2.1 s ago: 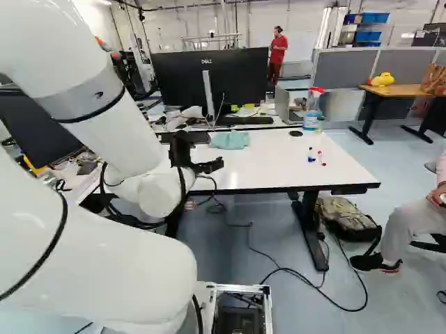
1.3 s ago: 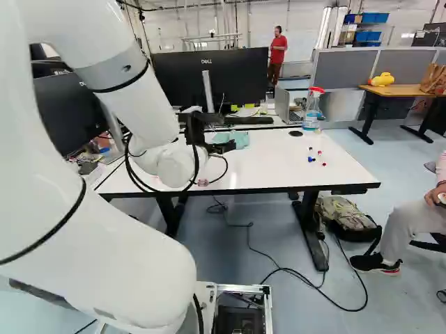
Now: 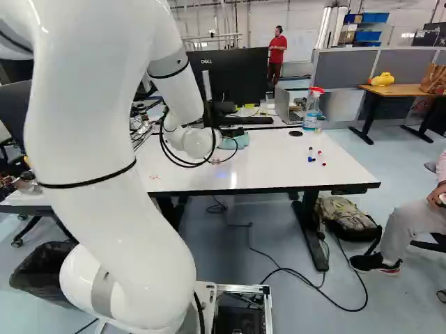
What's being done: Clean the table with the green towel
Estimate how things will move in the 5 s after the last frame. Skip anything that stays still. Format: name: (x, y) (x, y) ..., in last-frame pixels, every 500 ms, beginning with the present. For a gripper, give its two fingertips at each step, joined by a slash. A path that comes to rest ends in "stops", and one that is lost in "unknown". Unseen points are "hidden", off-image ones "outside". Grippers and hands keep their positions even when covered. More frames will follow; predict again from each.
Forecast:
green towel: (229, 141) (229, 141) (229, 141) (229, 141) (229, 141) (229, 140) (229, 139) (225, 137) (219, 135) (210, 134) (202, 134)
robot's right gripper: (216, 130)/(242, 130) (218, 127)/(243, 128) (219, 129)/(243, 130) (221, 133)/(243, 134) (221, 139)/(243, 140) (222, 142)/(242, 143) (230, 143)/(235, 143) (229, 139)/(233, 140) (220, 135)/(224, 135) (211, 131)/(215, 131) (202, 131)/(206, 131)

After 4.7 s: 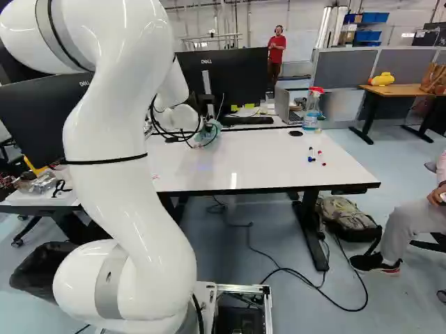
green towel: (207, 134) (198, 134) (189, 134) (182, 134) (179, 135) (180, 138) (180, 140) stops
robot's right gripper: (207, 131)/(211, 131) (199, 131)/(203, 131) (190, 131)/(194, 131) (182, 132)/(186, 132) (182, 134)/(185, 134) (182, 137)/(186, 136) (182, 140)/(186, 140) (182, 144)/(186, 144) stops

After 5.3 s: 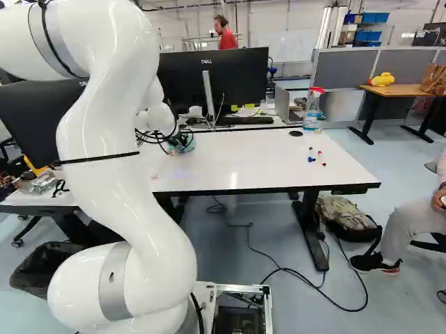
robot's right gripper: (183, 147)/(187, 147) (191, 145)/(195, 145) (192, 141)/(195, 141) (185, 140)/(189, 140) (177, 143)/(181, 142) (176, 146)/(180, 146) (185, 146)/(189, 145) (188, 142)/(192, 142) (185, 140)/(188, 140) (178, 143)/(181, 142) (175, 147)/(179, 146)

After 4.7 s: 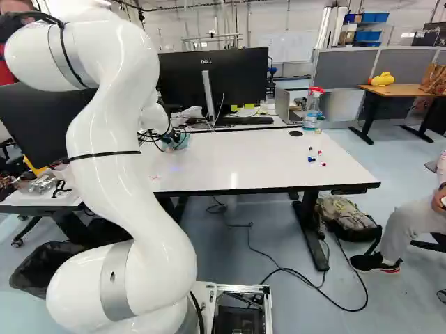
green towel: (174, 141) (174, 144) (175, 145) (181, 141) (189, 140) (194, 140) (195, 141) (190, 138) (182, 139) (173, 142) (163, 147)
robot's right gripper: (176, 144)/(180, 144) (176, 148)/(180, 148) (176, 146)/(180, 146) (182, 141)/(186, 141) (190, 140)/(194, 140) (195, 141)/(200, 141) (195, 141)/(200, 141) (192, 139)/(196, 139) (182, 138)/(187, 138) (173, 143)/(178, 142) (163, 147)/(168, 147)

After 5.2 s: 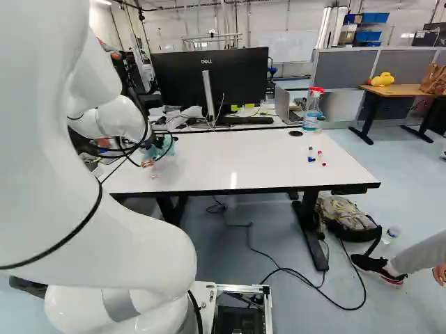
green towel: (159, 150) (155, 154) (155, 164) (157, 171) (158, 173) (158, 175) (157, 173) (156, 171) (153, 172) (152, 175) (158, 173)
robot's right gripper: (158, 149)/(163, 149) (155, 155)/(160, 154) (156, 162)/(161, 161) (157, 170)/(162, 169) (157, 172)/(163, 171) (159, 178)/(165, 177) (160, 177)/(166, 176) (160, 171)/(165, 170) (151, 176)/(156, 174) (152, 180)/(158, 179) (163, 176)/(168, 175)

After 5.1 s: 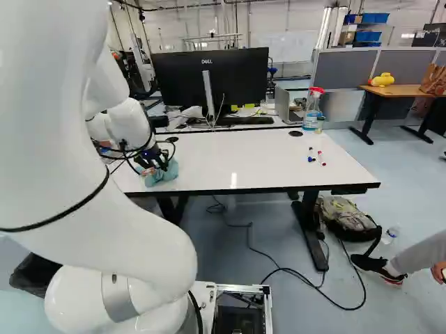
green towel: (160, 173) (157, 168) (151, 173) (154, 172) (158, 170) (162, 166) (171, 168) (183, 168) (185, 168) (188, 158) (194, 145)
robot's right gripper: (163, 175)/(168, 174) (158, 171)/(163, 170) (149, 177)/(155, 175) (148, 182)/(154, 181) (154, 174)/(160, 173) (162, 164)/(167, 163) (170, 167)/(175, 166) (181, 167)/(187, 166) (183, 167)/(188, 166) (186, 158)/(191, 158) (192, 145)/(197, 145)

